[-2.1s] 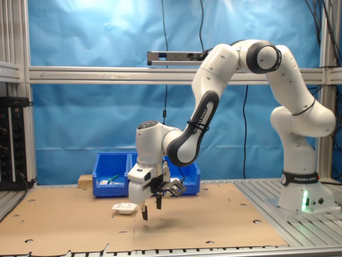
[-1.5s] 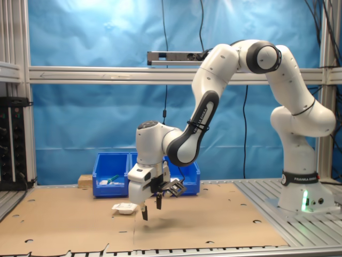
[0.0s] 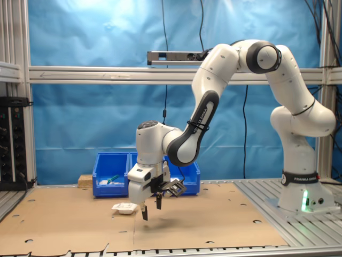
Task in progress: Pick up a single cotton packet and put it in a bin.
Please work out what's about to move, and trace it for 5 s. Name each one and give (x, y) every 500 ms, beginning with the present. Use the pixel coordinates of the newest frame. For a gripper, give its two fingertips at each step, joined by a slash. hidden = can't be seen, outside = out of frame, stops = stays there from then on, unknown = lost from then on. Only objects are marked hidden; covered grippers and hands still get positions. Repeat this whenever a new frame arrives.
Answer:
gripper: (146, 219)/(159, 209) (146, 219)/(159, 209) (146, 219)/(159, 209) (146, 214)/(159, 204) (143, 202)/(156, 194) (141, 199)/(151, 191) (135, 204)/(143, 195) (126, 202)/(133, 192) (125, 205)/(131, 195) (125, 211)/(130, 201) (126, 214)/(131, 204)

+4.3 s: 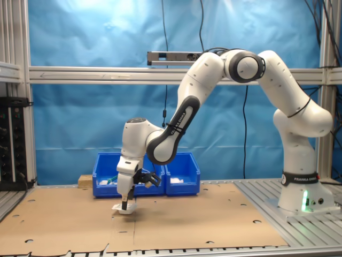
gripper: (124, 208)/(130, 199) (125, 213)/(131, 203) (126, 214)/(131, 203) (125, 213)/(130, 203) (125, 213)/(130, 203) (125, 214)/(130, 203) (125, 214)/(130, 203) (126, 211)/(129, 205) stops

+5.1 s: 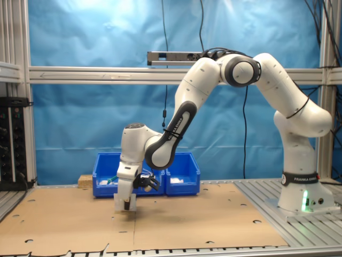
white cotton packet: (126, 202) (125, 202) (128, 190) (139, 175) (155, 162) (170, 158) (175, 154) (177, 151) (178, 148) (178, 147) (177, 145)
gripper: (127, 209)/(128, 207) (127, 209)/(128, 207) (127, 200)/(128, 199) (139, 180)/(139, 179) (158, 169)/(159, 168) (174, 166)/(174, 165) (174, 158)/(175, 158) (177, 155)/(178, 155) (178, 156)/(180, 155) (178, 155)/(180, 155) (176, 149)/(178, 149)

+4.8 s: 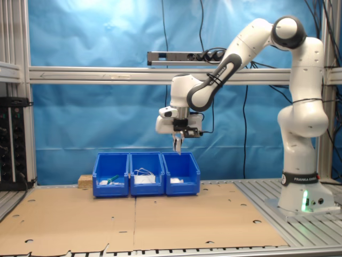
white cotton packet: (177, 146) (177, 145) (177, 143) (177, 143) (177, 143) (177, 143) (179, 160) (181, 182) stops
gripper: (176, 151)/(179, 151) (176, 148)/(179, 148) (176, 148)/(179, 148) (176, 148)/(179, 148) (176, 148)/(179, 148) (176, 148)/(179, 148) (173, 148)/(182, 148) (169, 147)/(186, 148) stops

